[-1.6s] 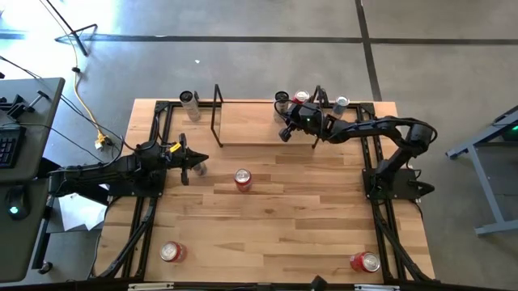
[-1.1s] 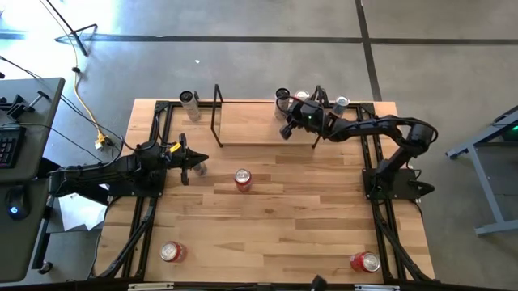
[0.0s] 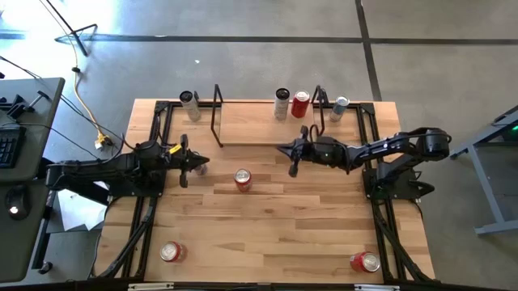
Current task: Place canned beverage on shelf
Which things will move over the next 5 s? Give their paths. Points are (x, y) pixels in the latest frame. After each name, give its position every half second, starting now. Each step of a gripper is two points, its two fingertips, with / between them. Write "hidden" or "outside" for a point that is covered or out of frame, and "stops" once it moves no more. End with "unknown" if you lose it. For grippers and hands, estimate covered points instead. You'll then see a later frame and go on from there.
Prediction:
robot's left gripper: (210, 160)/(210, 160) (214, 161)/(214, 161) (222, 163)/(223, 169) (232, 184)/(232, 187) (240, 185)/(240, 185) (236, 175)/(236, 175) (230, 171)/(230, 171) (234, 181)/(235, 186) (237, 175)/(239, 179) (229, 170)/(230, 173) (232, 163)/(234, 175)
robot's right gripper: (276, 147)/(276, 147) (275, 152)/(275, 152) (276, 156)/(276, 156) (268, 165)/(268, 165) (255, 164)/(255, 164) (253, 172)/(253, 172) (255, 176)/(255, 176) (254, 160)/(254, 160) (253, 168)/(253, 168) (253, 175)/(253, 175) (257, 175)/(257, 175)

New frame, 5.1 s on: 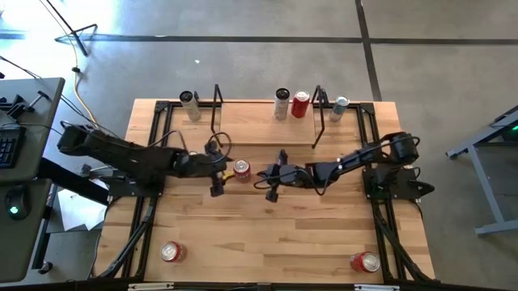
robot's left gripper: (234, 161)/(236, 175) (242, 157)/(244, 172) (241, 156)/(243, 171) (241, 156)/(243, 168) (243, 157)/(244, 169) (241, 157)/(243, 170) (241, 157)/(243, 171) (241, 154)/(243, 168) stops

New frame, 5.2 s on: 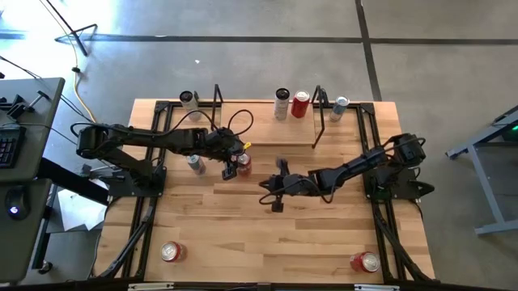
red soda can: (244, 165) (246, 160) (252, 134) (256, 124) (259, 118) stops
robot's left gripper: (241, 153)/(243, 164) (245, 146)/(247, 158) (250, 121)/(252, 133) (256, 109)/(259, 119) (257, 109)/(259, 116) (256, 108)/(260, 118) (252, 99)/(256, 109) (263, 114)/(263, 117) (250, 147)/(250, 147) (237, 151)/(237, 151) (254, 142)/(254, 142)
robot's right gripper: (259, 185)/(259, 185) (264, 195)/(264, 195) (266, 200)/(266, 200) (266, 200)/(266, 200) (266, 200)/(266, 200) (266, 200)/(266, 200) (265, 200)/(265, 200) (265, 200)/(265, 200) (262, 192)/(262, 192) (260, 181)/(260, 181) (260, 176)/(260, 176)

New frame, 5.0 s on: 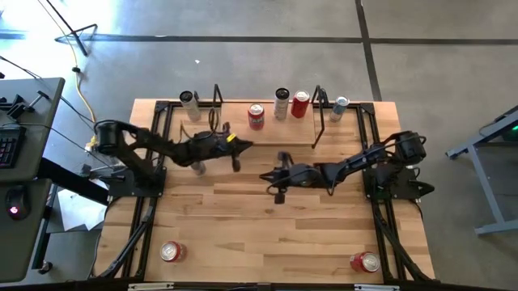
robot's left gripper: (254, 142)/(254, 142) (255, 123)/(255, 123) (251, 117)/(251, 117) (251, 114)/(251, 114) (253, 110)/(253, 110) (245, 126)/(245, 126) (231, 143)/(231, 143) stops
robot's right gripper: (260, 176)/(260, 176) (274, 175)/(274, 175) (274, 175)/(274, 175) (275, 175)/(275, 175) (274, 171)/(274, 171) (262, 140)/(262, 140) (254, 124)/(254, 124) (257, 116)/(257, 116) (253, 119)/(253, 119) (257, 116)/(257, 116) (257, 110)/(257, 110)

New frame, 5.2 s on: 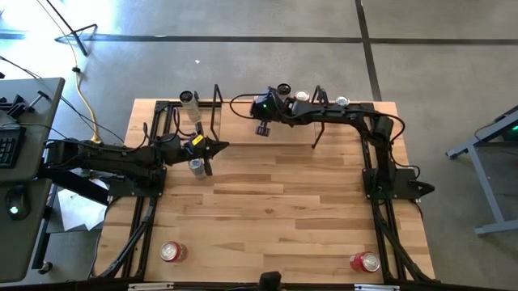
slim silver and teal can: (197, 167) (197, 167) (197, 167) (197, 167) (198, 167) (198, 167) (198, 167) (198, 166) (202, 167) (212, 173) (217, 178)
robot's left gripper: (229, 144)/(229, 144) (225, 144)/(225, 144) (210, 153)/(210, 153) (191, 154)/(195, 159) (185, 154)/(195, 166) (187, 153)/(199, 163) (187, 157)/(199, 166) (190, 154)/(199, 164) (197, 156)/(202, 166) (212, 163)/(211, 174) (217, 169)/(214, 182)
robot's right gripper: (256, 111)/(256, 111) (236, 150)/(236, 150) (238, 172)/(238, 172) (239, 173)/(239, 173) (240, 179)/(240, 179) (240, 179)/(240, 179) (240, 179)/(240, 179) (240, 179)/(240, 179) (241, 179)/(241, 179) (247, 178)/(247, 178) (249, 179)/(249, 179)

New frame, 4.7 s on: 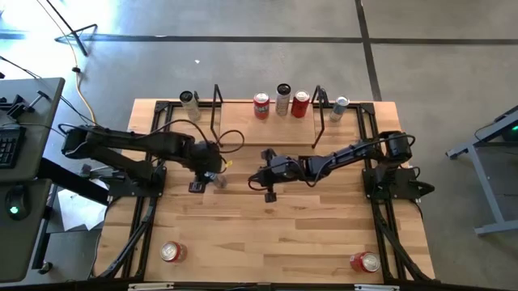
robot's left gripper: (215, 168)/(212, 180) (217, 167)/(215, 180) (218, 165)/(217, 178) (218, 165)/(217, 178) (219, 164)/(218, 179) (213, 155)/(214, 172) (208, 177)/(209, 192) (210, 184)/(211, 191) (212, 176)/(212, 176) (211, 161)/(211, 161) (209, 173)/(209, 173)
robot's right gripper: (249, 179)/(249, 179) (249, 179)/(249, 179) (249, 179)/(249, 179) (249, 179)/(249, 179) (249, 179)/(249, 179) (249, 179)/(249, 179) (246, 178)/(246, 178) (244, 171)/(244, 171) (234, 160)/(234, 160) (230, 158)/(230, 158) (230, 162)/(230, 162)

